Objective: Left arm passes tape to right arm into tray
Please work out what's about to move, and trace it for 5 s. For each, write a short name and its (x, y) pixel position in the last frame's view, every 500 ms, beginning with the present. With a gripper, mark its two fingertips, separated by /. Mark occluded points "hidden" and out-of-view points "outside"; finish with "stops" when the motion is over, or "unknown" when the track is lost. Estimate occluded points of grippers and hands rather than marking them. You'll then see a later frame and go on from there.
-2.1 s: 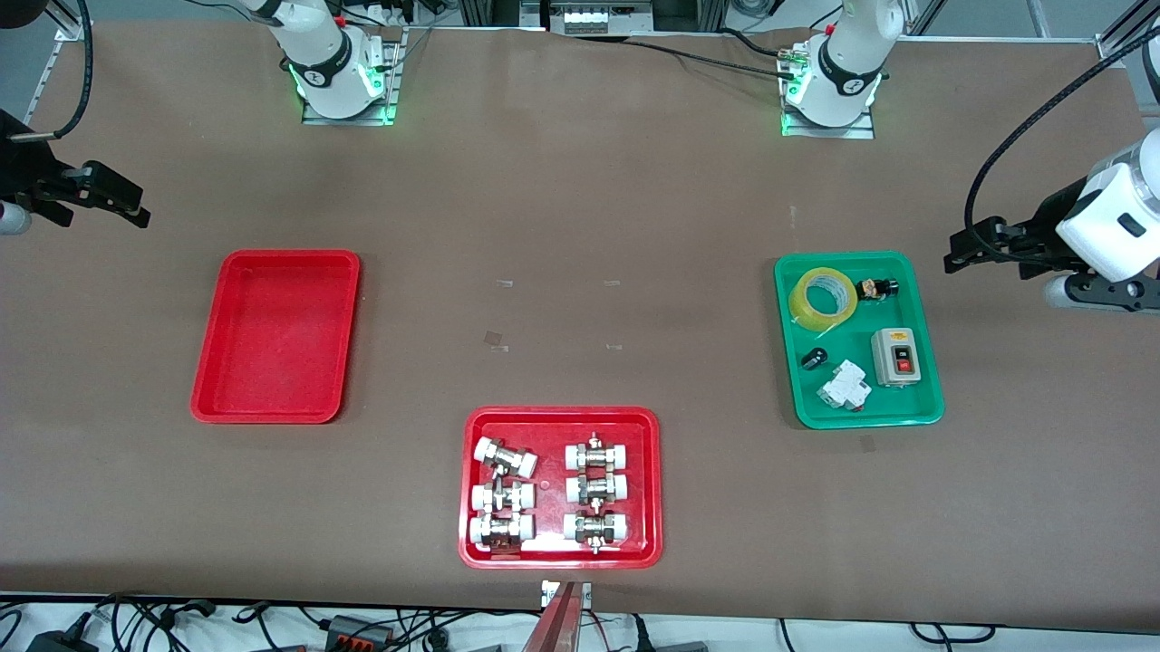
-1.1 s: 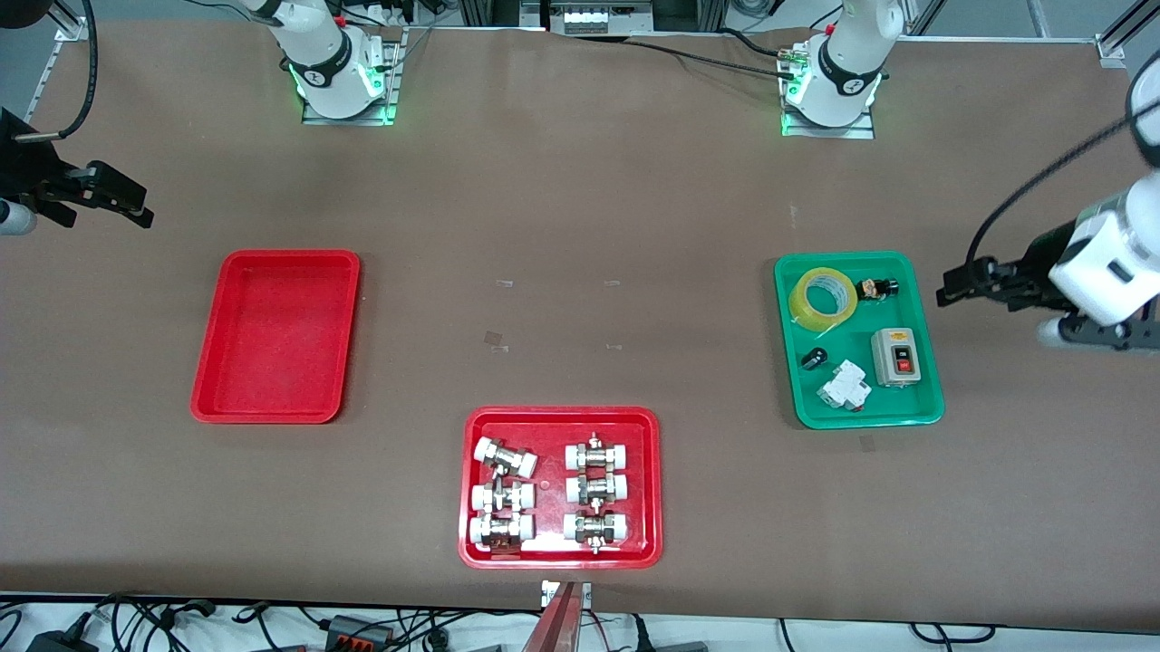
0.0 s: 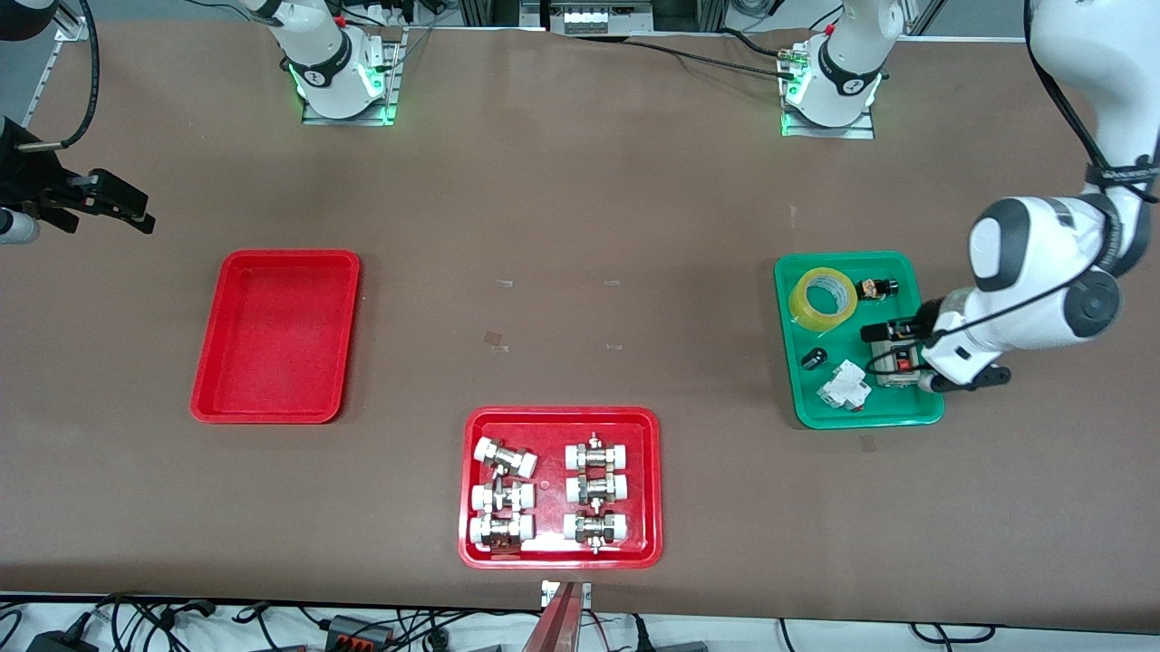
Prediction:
yellow tape roll: (823, 299) (823, 299) (823, 299) (823, 299) (825, 300) (827, 302) (830, 297) (833, 286) (820, 275) (748, 273) (659, 306)
robot's left gripper: (862, 335)/(910, 328) (844, 319)/(887, 306) (828, 313)/(872, 300) (825, 302)/(869, 292) (827, 296)/(862, 289) (841, 294)/(851, 292) (853, 296)/(863, 294) (862, 289)/(873, 288) (856, 266)/(869, 264) (782, 268)/(796, 268) (688, 303)/(700, 304)
robot's right gripper: (77, 226)/(147, 227) (77, 222)/(146, 223) (72, 219)/(142, 221) (71, 218)/(141, 221) (71, 218)/(140, 221) (71, 218)/(140, 221) (71, 218)/(140, 221) (70, 218)/(140, 221) (82, 220)/(151, 222) (144, 230)/(209, 226) (224, 254)/(282, 244)

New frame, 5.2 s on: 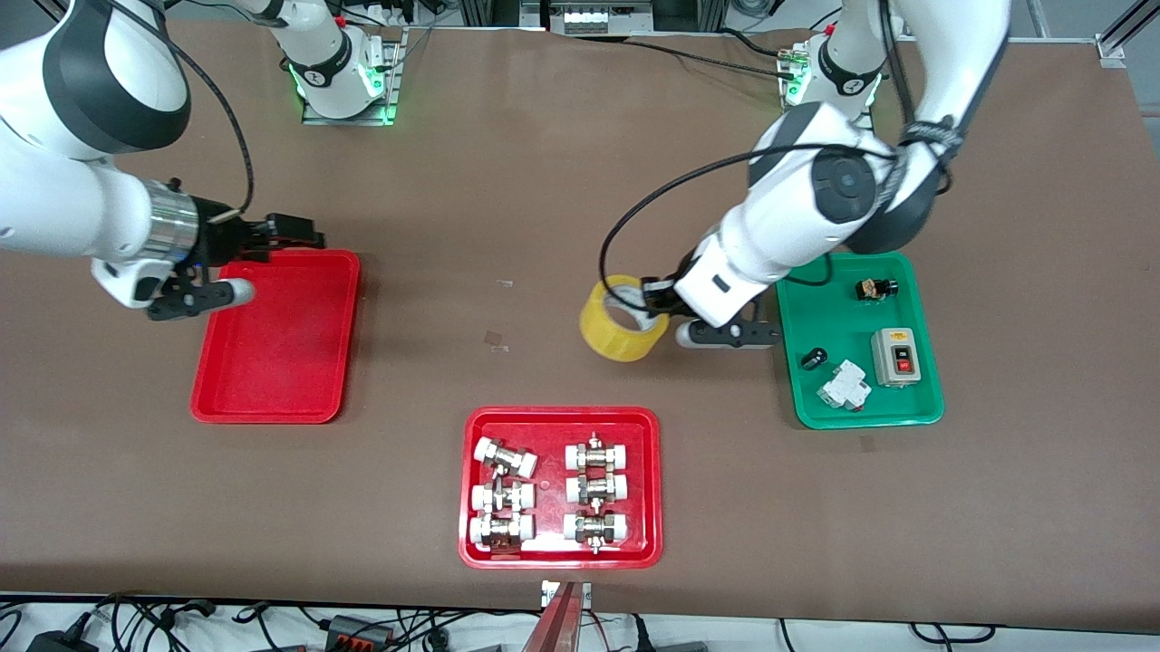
yellow tape roll: (623, 319) (569, 336) (509, 341) (470, 319) (466, 315) (463, 319) (460, 322) (461, 323) (462, 324) (457, 326) (449, 330)
robot's left gripper: (645, 314)/(657, 314) (568, 328)/(578, 325) (530, 326)/(539, 321) (489, 307)/(498, 304) (485, 303)/(495, 300) (481, 308)/(490, 305) (481, 310)/(490, 307) (482, 312)/(492, 309) (482, 312)/(491, 309) (478, 319)/(498, 312) (519, 325)/(564, 317)
robot's right gripper: (272, 255)/(323, 242) (336, 257)/(380, 236) (372, 292)/(404, 255) (394, 344)/(422, 307) (412, 353)/(436, 315) (424, 346)/(448, 310) (425, 343)/(449, 308) (437, 328)/(452, 307) stops

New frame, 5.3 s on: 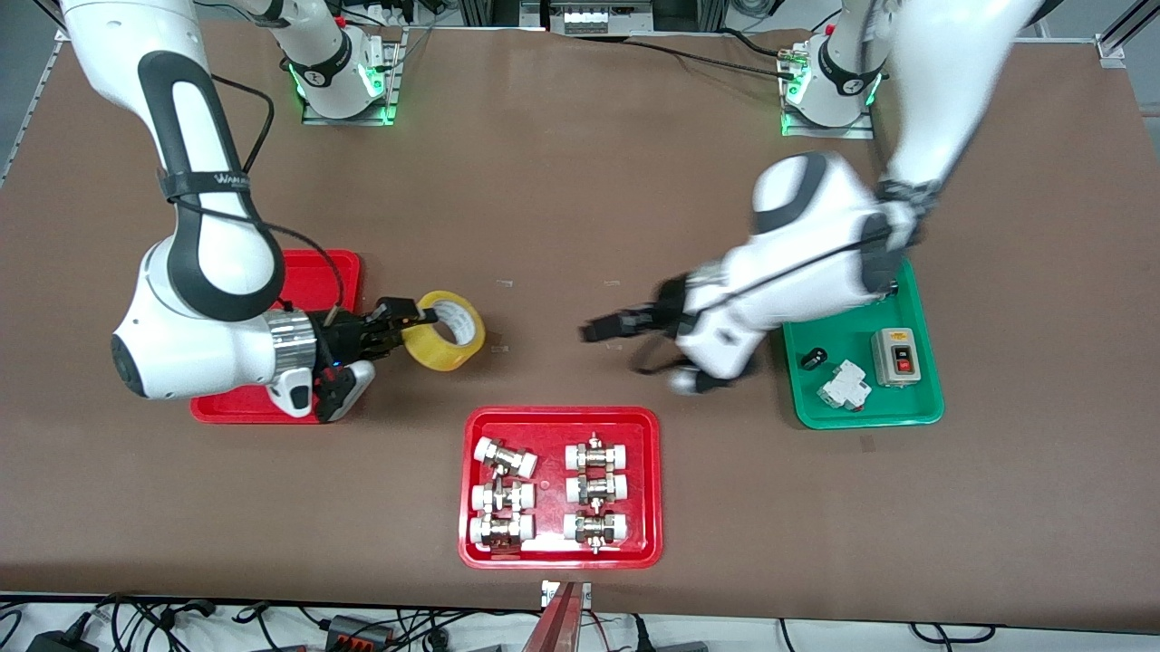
yellow tape roll: (444, 331) (310, 351) (282, 343) (286, 337) (285, 334) (283, 332) (276, 340) stops
robot's left gripper: (586, 335)/(633, 324) (808, 296)/(857, 284) (898, 266)/(962, 263) (928, 265)/(991, 258) (931, 249)/(999, 239) (956, 263)/(1026, 253) (969, 266)/(1039, 257) (984, 258)/(1051, 255) (959, 248)/(1031, 256) (947, 246)/(1019, 256) (946, 246)/(1019, 256)
robot's right gripper: (417, 334)/(433, 317) (288, 346)/(299, 342) (259, 336)/(267, 335) (266, 332)/(273, 331) (265, 327)/(275, 325) (262, 327)/(281, 322) (231, 333)/(264, 321) (181, 340)/(229, 333) (98, 296)/(162, 295) (44, 290)/(117, 295) (42, 302)/(119, 307)

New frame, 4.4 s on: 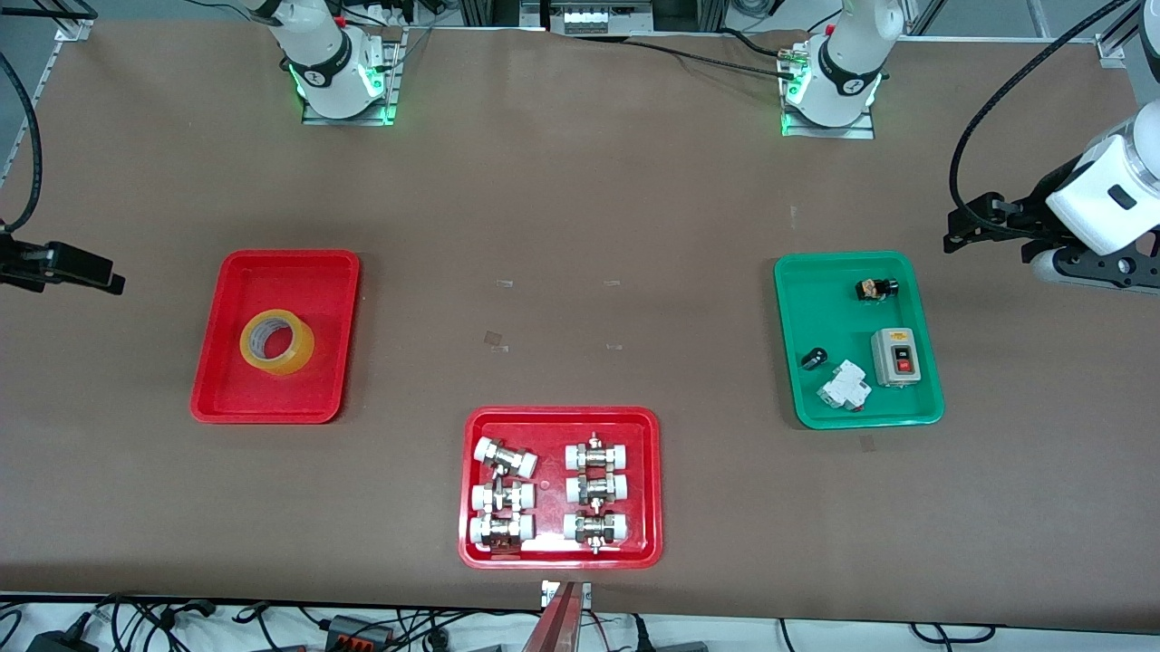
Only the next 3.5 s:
robot's right gripper: (46, 284)/(118, 287) (48, 305)/(124, 309) (37, 289)/(113, 295) (73, 259)/(144, 264) (73, 252)/(143, 256) (63, 250)/(135, 254) stops

